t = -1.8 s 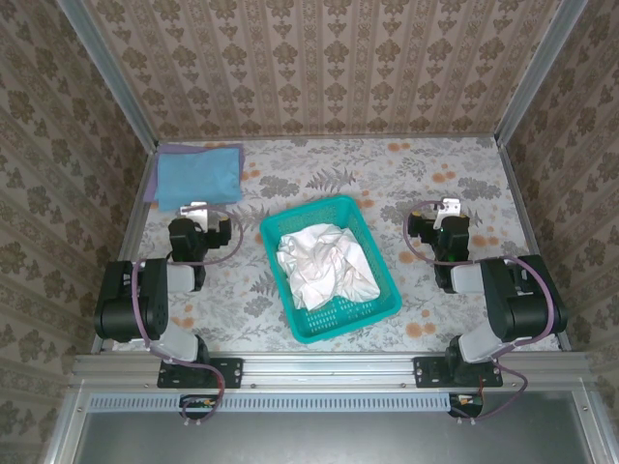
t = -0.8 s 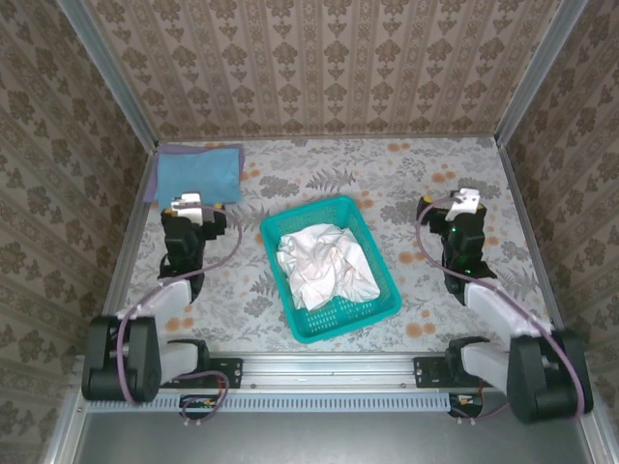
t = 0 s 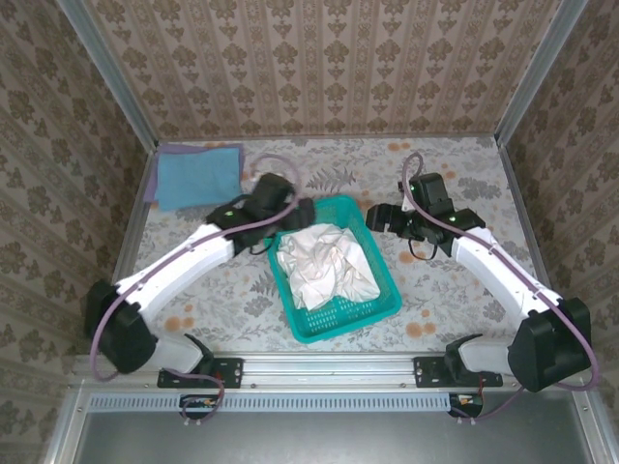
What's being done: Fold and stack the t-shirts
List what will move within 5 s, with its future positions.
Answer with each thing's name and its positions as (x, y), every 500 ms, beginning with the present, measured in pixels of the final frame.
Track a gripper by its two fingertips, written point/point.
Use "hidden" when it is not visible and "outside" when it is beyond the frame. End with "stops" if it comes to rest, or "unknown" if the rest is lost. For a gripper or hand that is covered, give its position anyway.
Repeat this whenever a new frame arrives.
teal plastic basket: (331, 269) (331, 269) (338, 254) (378, 198) (427, 172) (433, 175) (435, 174) (450, 171) (478, 165) (492, 162) (493, 161)
white printed t-shirt: (326, 265) (326, 265) (331, 248) (325, 190) (240, 199) (235, 216) (253, 241) (254, 243) (260, 244) (269, 244) (275, 243)
robot's left gripper: (270, 214)/(304, 209) (313, 261)/(336, 267) (341, 221)/(341, 221) (294, 109)/(294, 109) (193, 104)/(193, 104) (251, 157)/(251, 157) (282, 211)/(282, 211) (287, 221)/(287, 221) (316, 230)/(316, 230) (335, 222)/(335, 222) (336, 209)/(354, 206)
robot's right gripper: (371, 219)/(397, 225) (373, 252)/(395, 258) (370, 263)/(375, 264) (420, 215)/(424, 217) (462, 191)/(473, 197) (414, 139)/(437, 151) (371, 174)/(396, 181) (404, 193)/(410, 194) (444, 191)/(450, 191) (447, 186)/(461, 185) (448, 178)/(471, 181)

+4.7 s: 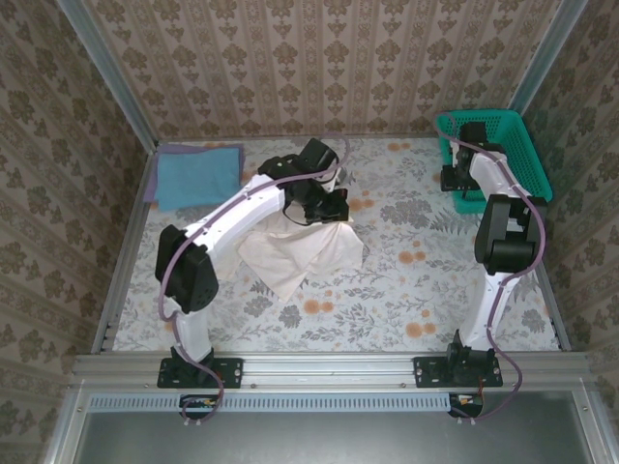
white printed t-shirt: (274, 244) (276, 243) (277, 243) (277, 243) (277, 242) (277, 242) (277, 243) (277, 241) (286, 213) (310, 201) (324, 172)
robot's left gripper: (345, 220)/(345, 220) (302, 205)/(326, 199) (249, 292)/(266, 278) (275, 294)/(290, 283) (279, 287)/(283, 284) (274, 264)/(282, 260) (272, 296)/(288, 287) (282, 290)/(282, 290) (271, 160)/(271, 160) (237, 143)/(237, 143) (242, 81)/(242, 81)
robot's right gripper: (449, 186)/(465, 185) (441, 165)/(465, 173) (363, 269)/(381, 277) (360, 264)/(373, 269) (366, 260)/(368, 261) (367, 240)/(368, 241) (366, 242)/(366, 243) (370, 241)/(371, 241) (401, 178)/(401, 179) (415, 153)/(416, 154) (431, 108)/(431, 108)

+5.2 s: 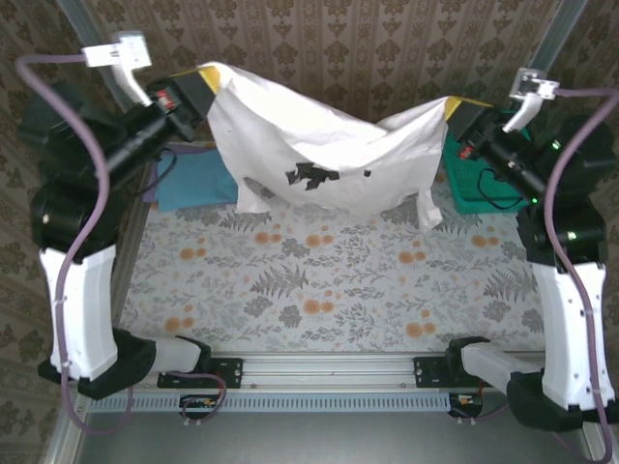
white printed t-shirt: (327, 157) (323, 195) (324, 250) (325, 271) (324, 269) (329, 234) stops
robot's left gripper: (215, 71)/(215, 71) (202, 29)/(202, 29) (234, 144)/(254, 120) (270, 206)/(294, 199) (292, 262)/(313, 253) (281, 247)/(299, 230) (269, 230)/(291, 213) (258, 284)/(283, 276) (263, 312)/(288, 311) (267, 317)/(293, 316) (265, 336)/(281, 333)
robot's right gripper: (451, 100)/(451, 100) (459, 72)/(460, 72) (387, 145)/(404, 155) (383, 200)/(395, 208) (363, 241)/(373, 246) (332, 173)/(347, 179) (344, 154)/(366, 158) (393, 146)/(416, 156) (403, 219)/(429, 234) (396, 275)/(413, 294) (390, 287)/(405, 303)

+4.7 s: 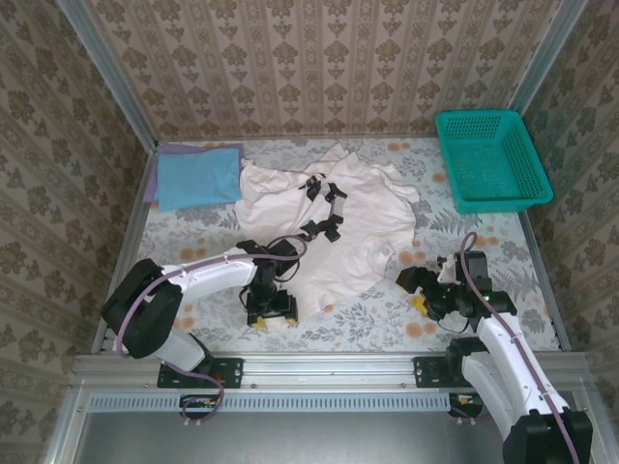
white printed t-shirt: (326, 231) (326, 231) (337, 225) (349, 219) (358, 215) (358, 215) (358, 215) (357, 215) (356, 215) (352, 215) (350, 216)
robot's left gripper: (264, 325)/(289, 323) (283, 329)/(288, 328) (392, 275)/(392, 275) (385, 269)/(408, 263) (243, 238)/(256, 220) (242, 235)/(255, 217) (254, 236)/(268, 220) (239, 219)/(254, 207) (249, 211)/(253, 208) (248, 222)/(260, 218) (214, 240)/(229, 230)
robot's right gripper: (395, 282)/(411, 300) (387, 285)/(404, 301) (408, 266)/(427, 283) (430, 256)/(450, 276) (416, 280)/(427, 292) (419, 271)/(426, 278) (421, 275)/(422, 276) (424, 252)/(424, 253) (423, 255)/(424, 255) (423, 245)/(423, 245) (421, 247)/(421, 248)

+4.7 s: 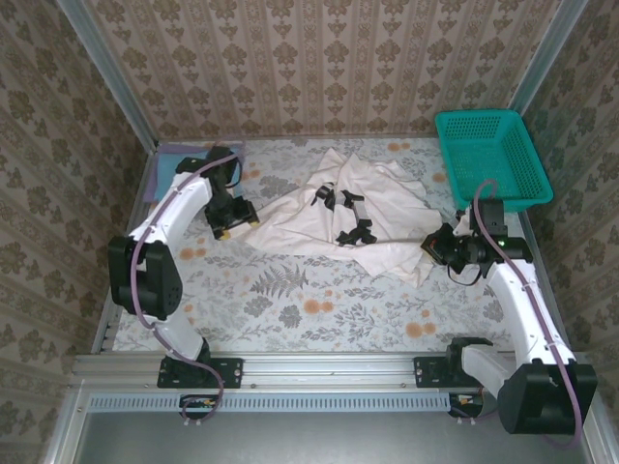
white printed t-shirt: (350, 216) (350, 216) (350, 216) (350, 216) (350, 216) (348, 215) (344, 216) (340, 220) (358, 145) (335, 172) (323, 229)
robot's left gripper: (230, 235)/(251, 226) (218, 239)/(228, 231) (216, 241)/(229, 233) (220, 232)/(228, 228) (225, 230)/(226, 230) (224, 216)/(224, 216) (219, 230)/(219, 230) (215, 232)/(215, 232) (220, 64)/(220, 64) (203, 183)/(203, 183) (192, 260)/(204, 250)
robot's right gripper: (422, 247)/(423, 247) (420, 246)/(421, 247) (420, 248)/(421, 249) (420, 248)/(421, 249) (420, 249)/(421, 249) (421, 247)/(422, 248) (411, 253)/(412, 253) (409, 255)/(410, 255) (439, 76)/(440, 77) (434, 210)/(435, 211) (415, 294)/(425, 303)

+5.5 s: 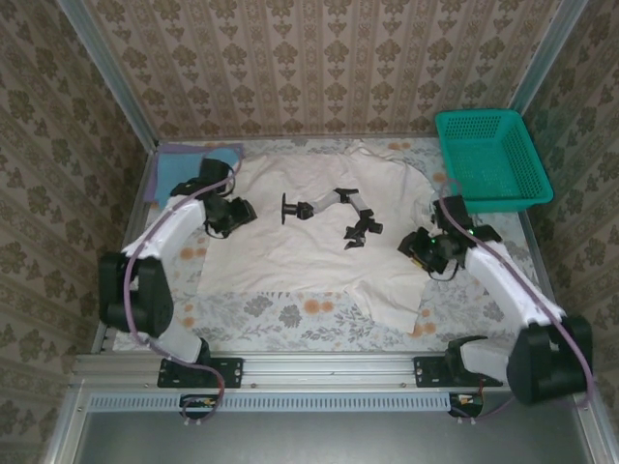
robot's left gripper: (237, 227)/(250, 220) (233, 257)/(244, 250) (234, 254)/(250, 244) (244, 210)/(260, 199) (263, 180)/(276, 171) (258, 180)/(270, 170) (257, 180)/(269, 169) (252, 171)/(268, 156) (243, 185)/(266, 169) (211, 272)/(230, 256) (201, 285)/(215, 270)
robot's right gripper: (402, 251)/(412, 260) (396, 247)/(407, 256) (414, 253)/(424, 268) (403, 181)/(411, 190) (389, 143)/(391, 144) (386, 163)/(387, 164) (388, 153)/(390, 155) (392, 134)/(398, 141) (404, 90)/(424, 99) (416, 148)/(438, 153) (411, 296)/(426, 312)

